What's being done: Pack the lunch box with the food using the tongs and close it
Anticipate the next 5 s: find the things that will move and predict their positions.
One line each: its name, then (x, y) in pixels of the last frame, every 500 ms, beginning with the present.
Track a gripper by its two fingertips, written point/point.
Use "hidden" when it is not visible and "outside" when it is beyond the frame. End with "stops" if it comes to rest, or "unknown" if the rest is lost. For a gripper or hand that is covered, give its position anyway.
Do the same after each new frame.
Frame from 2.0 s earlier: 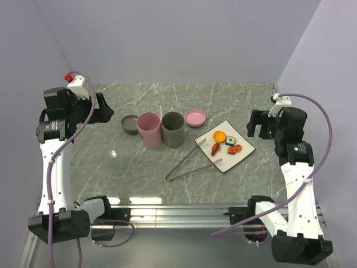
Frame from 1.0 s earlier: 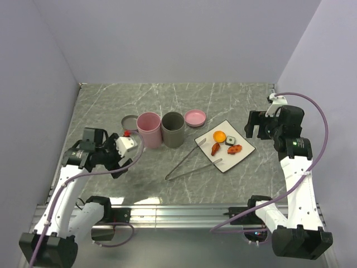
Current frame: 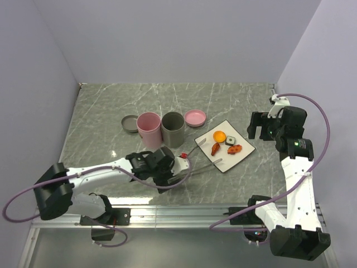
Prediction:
metal tongs: (193, 162) (193, 162) (196, 162) (199, 160) (199, 160) (199, 160) (197, 159) (201, 157) (200, 149) (197, 141) (201, 138)
robot's left gripper: (162, 169)/(169, 187) (171, 170)/(179, 187) (179, 166)/(187, 183) (184, 163)/(192, 180) (186, 158)/(195, 174) (190, 158)/(199, 173) (188, 162)/(195, 173) (194, 154)/(200, 165) (192, 148)/(196, 157) (190, 139)/(196, 148) (193, 138)/(199, 143)

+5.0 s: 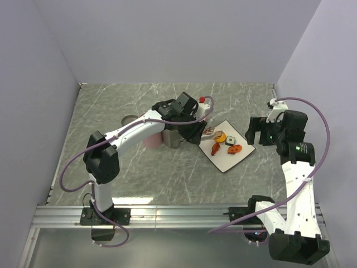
metal tongs: (201, 138) (205, 137) (203, 138) (202, 138) (202, 137) (202, 135) (201, 136) (201, 137) (200, 133) (172, 108) (137, 111)
round orange food piece: (219, 136) (219, 136) (219, 136) (218, 136) (218, 136) (220, 137) (220, 137) (220, 137) (222, 133) (202, 103) (170, 104)
robot's left gripper: (193, 139)/(200, 144) (196, 138)/(202, 143) (196, 139)/(202, 143) (197, 140)/(203, 143) (195, 138)/(201, 142) (195, 137)/(202, 140) (195, 138)/(202, 141) (197, 140)/(201, 142) (197, 137)/(200, 139) (177, 114)/(179, 116) (136, 111)/(139, 112)
robot's right gripper: (246, 134)/(266, 133) (234, 141)/(250, 132) (235, 137)/(253, 130) (235, 134)/(253, 129) (235, 134)/(253, 129) (235, 133)/(253, 127) (235, 133)/(253, 127) stops

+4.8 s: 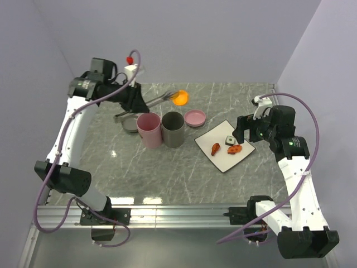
metal tongs: (147, 106) (125, 119) (118, 123) (124, 110) (175, 117) (201, 128) (212, 135) (215, 138) stops
round orange food piece: (180, 98) (157, 114) (149, 124) hidden hidden hidden hidden hidden hidden hidden hidden
robot's left gripper: (147, 109)/(149, 111) (121, 126)/(123, 127) (116, 128)/(121, 130) (120, 113)/(126, 117) (169, 115)/(173, 123) (200, 131)/(204, 139) (203, 133)/(208, 142) (206, 138)/(211, 147) (208, 138)/(214, 146) (207, 138)/(213, 146) (209, 141)/(214, 149)
robot's right gripper: (233, 133)/(251, 127) (231, 134)/(248, 128) (230, 135)/(247, 129) (231, 133)/(248, 127) (246, 124)/(265, 123) (254, 122)/(273, 123) stops

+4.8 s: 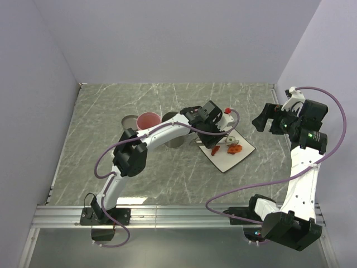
metal tongs: (216, 140) (215, 140) (215, 139) (214, 139) (214, 129) (198, 115) (151, 103) (131, 116) (127, 125) (134, 121) (158, 120)
sushi roll piece: (230, 141) (230, 140) (229, 139) (228, 138) (230, 129) (218, 111) (173, 94) (151, 106) (146, 117) hidden hidden
robot's left gripper: (208, 139)/(214, 148) (208, 141)/(214, 149) (206, 139)/(211, 146) (206, 140)/(210, 145) (208, 129)/(213, 135) (198, 115)/(203, 122) (145, 105)/(152, 110) (120, 123)/(126, 128) (121, 128)/(127, 132) (120, 124)/(129, 130) (151, 116)/(158, 125)

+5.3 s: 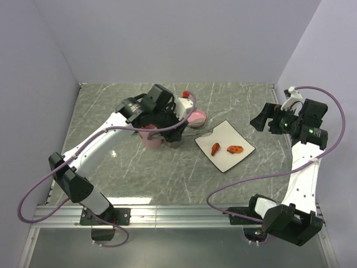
metal tongs: (183, 132) (194, 146) (199, 151) (202, 151) (203, 145) (198, 130) (167, 109) (154, 118) (156, 120) (172, 120) (188, 126)
reddish-brown chicken drumstick: (215, 149) (215, 149) (215, 149) (215, 149) (216, 144) (214, 128) (186, 102) (173, 112) (172, 114) hidden hidden
robot's left gripper: (174, 130)/(180, 139) (187, 145)/(193, 154) (190, 151)/(196, 159) (194, 150)/(200, 158) (197, 151)/(200, 155) (193, 129)/(197, 133) (160, 111)/(165, 114) (150, 123)/(155, 126) (148, 123)/(154, 127) (152, 115)/(160, 121) (184, 127)/(189, 135)
robot's right gripper: (251, 122)/(268, 123) (255, 113)/(272, 114) (254, 112)/(271, 114) stops

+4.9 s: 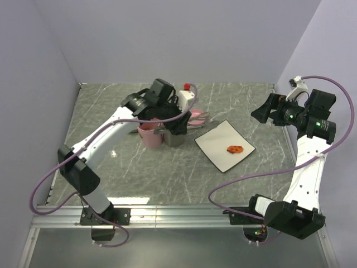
metal tongs: (187, 125) (201, 135) (213, 144) (215, 145) (216, 145) (215, 141) (214, 140) (212, 144) (209, 147) (211, 148) (213, 148)
robot's left gripper: (180, 124)/(186, 132) (200, 138)/(204, 147) (206, 143)/(209, 152) (208, 145)/(212, 154) (209, 145)/(212, 151) (207, 144)/(210, 149) (205, 139)/(209, 148) (204, 142)/(208, 151) (203, 144)/(206, 153) (205, 144)/(207, 154) (207, 144)/(209, 154)

